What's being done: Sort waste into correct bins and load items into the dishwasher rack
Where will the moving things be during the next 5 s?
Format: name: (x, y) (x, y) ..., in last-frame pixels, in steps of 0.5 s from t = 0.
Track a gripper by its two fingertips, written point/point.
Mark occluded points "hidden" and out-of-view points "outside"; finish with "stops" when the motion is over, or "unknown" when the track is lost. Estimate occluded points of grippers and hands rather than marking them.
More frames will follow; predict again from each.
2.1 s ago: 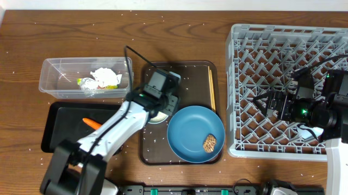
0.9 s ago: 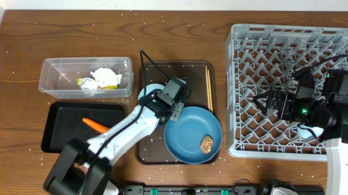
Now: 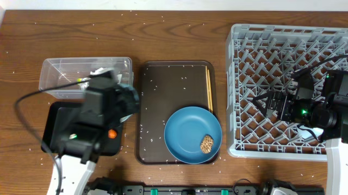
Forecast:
light blue bowl: (121, 103) (97, 113) (79, 114) (74, 116) (71, 118) (68, 119) (71, 114) (92, 95) (137, 76) (207, 60) (251, 68)
white rice: hidden (92, 125) (83, 132) (81, 135) (80, 138) (79, 140) (78, 139) stops
left gripper: (129, 103)/(135, 105) (96, 104)/(100, 106) (77, 108)/(80, 107) (71, 111)/(74, 110) (67, 114)/(70, 113) (64, 116)/(67, 114) (67, 112)/(71, 110) (91, 95)/(94, 96) (136, 77)/(138, 79) (206, 58)/(207, 61) (254, 64)/(255, 67)
right gripper: (252, 99)/(253, 101) (252, 99)/(252, 102) (252, 99)/(252, 102) (252, 99)/(253, 101) (253, 98)/(253, 101) (253, 98)/(254, 101) (253, 98)/(254, 101) (254, 97)/(255, 99) (262, 93)/(263, 96) (280, 88)/(281, 92) (308, 94)/(309, 99)

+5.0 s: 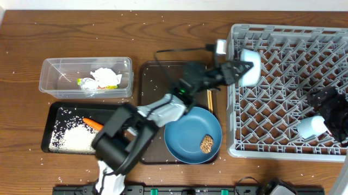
light blue bowl: (250, 68) (269, 74) (268, 75) (270, 77) (276, 81) (279, 81) (274, 86) (273, 87) (269, 87) stops
left gripper: (252, 63)/(253, 66) (272, 70)/(273, 72) (272, 71)/(273, 74) (274, 73)/(275, 76) (281, 77)/(282, 79) (284, 77)/(284, 80) (284, 78)/(284, 81) (275, 70)/(277, 74) (255, 66)/(257, 70) (212, 91)/(219, 94) (162, 123)/(176, 125)
right gripper: (308, 94)/(309, 99) (306, 96)/(308, 99) (309, 93)/(311, 97) (310, 92)/(311, 95) (308, 93)/(309, 97) (305, 94)/(307, 98) (304, 95)/(306, 99) (304, 94)/(306, 98) (302, 92)/(304, 97) (282, 95)/(283, 99) (257, 98)/(258, 101)

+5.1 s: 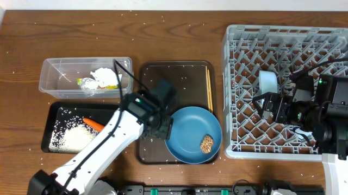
blue plate: (193, 135) (193, 135) (173, 130) (148, 123) (111, 119) (58, 120) (42, 120) (53, 115) (79, 103) (156, 78) (192, 88)
brown mushroom piece: (207, 144) (207, 144) (188, 136) (165, 127) (128, 120) hidden hidden hidden (94, 142) (94, 142) hidden
left gripper: (152, 129)/(167, 132) (161, 132)/(169, 134) (144, 129)/(150, 130) (120, 123)/(126, 125) (85, 118)/(90, 120) (39, 118)/(42, 121) (22, 120)/(24, 123) (30, 113)/(32, 116) (55, 101)/(58, 105) (127, 83)/(129, 88) (156, 92)/(158, 96)
right gripper: (252, 99)/(253, 102) (253, 97)/(253, 100) (253, 97)/(253, 100) (252, 97)/(253, 100) (252, 97)/(253, 99) (253, 95)/(253, 97) (252, 95)/(253, 98) (253, 96)/(253, 98) (248, 94)/(253, 94) (227, 92)/(248, 80) (213, 96)/(229, 83)

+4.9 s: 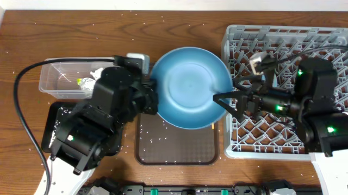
blue plate: (191, 88) (198, 91) (203, 95) (246, 83) (285, 71) (305, 65) (324, 58) (316, 62) hidden (315, 63) (315, 63)
left gripper: (154, 92)/(156, 96) (163, 94)/(164, 98) (174, 87)/(172, 99) (178, 84)/(173, 100) (178, 85)/(172, 101) (177, 88)/(171, 104) (176, 90)/(170, 106) (176, 91)/(170, 107) (176, 92)/(170, 108) (171, 93)/(170, 106) (156, 99)/(173, 104)
right gripper: (213, 97)/(233, 82) (210, 91)/(216, 86) (216, 91)/(217, 88) (255, 92)/(257, 89) (288, 89)/(292, 86) (302, 77)/(306, 75) (315, 66)/(321, 65) (309, 68)/(315, 67) (302, 72)/(322, 70) (269, 74)/(284, 71) (248, 88)/(260, 86)

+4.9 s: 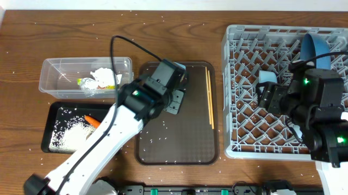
wooden chopstick: (208, 95) (208, 95) (206, 95) (203, 95) (217, 90) (230, 86) (240, 83) (238, 91) stops
left gripper: (160, 97)/(178, 103) (136, 104)/(151, 107) (132, 111)/(149, 113) (128, 118)/(147, 119) stops
right gripper: (257, 87)/(269, 86) (210, 95)/(223, 89) (205, 97)/(215, 94) (201, 99)/(206, 98) (214, 94)/(219, 94) (228, 89)/(232, 89) (233, 87)/(238, 87) (207, 96)/(218, 94) (201, 97)/(213, 95) (208, 96)/(213, 95) (201, 97)/(205, 96)

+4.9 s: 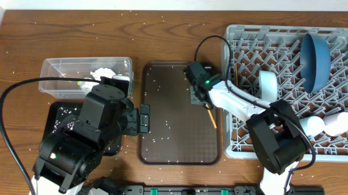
wooden chopstick: (206, 101) (202, 103) (203, 96) (240, 84) (236, 96) stops
right gripper: (201, 97)/(206, 95) (198, 99)/(202, 97) (199, 92)/(203, 90) (237, 74)/(243, 74) (234, 85)/(246, 85) (241, 115)/(254, 115) (254, 113)/(278, 103) (250, 122)/(277, 113) (244, 120)/(275, 110) (239, 118)/(272, 108) (237, 117)/(271, 107)

